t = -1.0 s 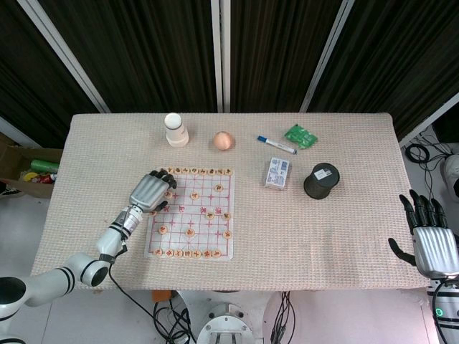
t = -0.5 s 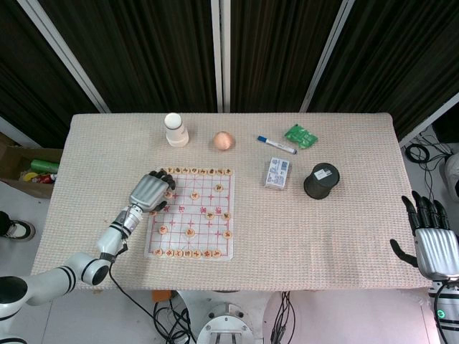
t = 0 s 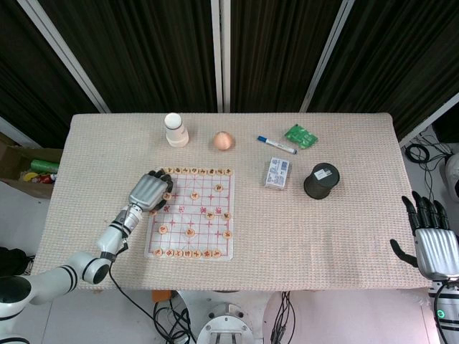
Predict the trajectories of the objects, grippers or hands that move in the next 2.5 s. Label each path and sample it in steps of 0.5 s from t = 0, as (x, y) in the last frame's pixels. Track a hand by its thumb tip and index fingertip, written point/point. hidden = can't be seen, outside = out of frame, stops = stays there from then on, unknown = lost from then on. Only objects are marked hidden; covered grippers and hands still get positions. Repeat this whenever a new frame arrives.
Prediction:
left robot hand: (165, 201)/(169, 191) (166, 199)/(171, 189) (162, 193)/(166, 184) (164, 192)/(167, 183) (163, 191)/(171, 177) (151, 197)/(158, 178)

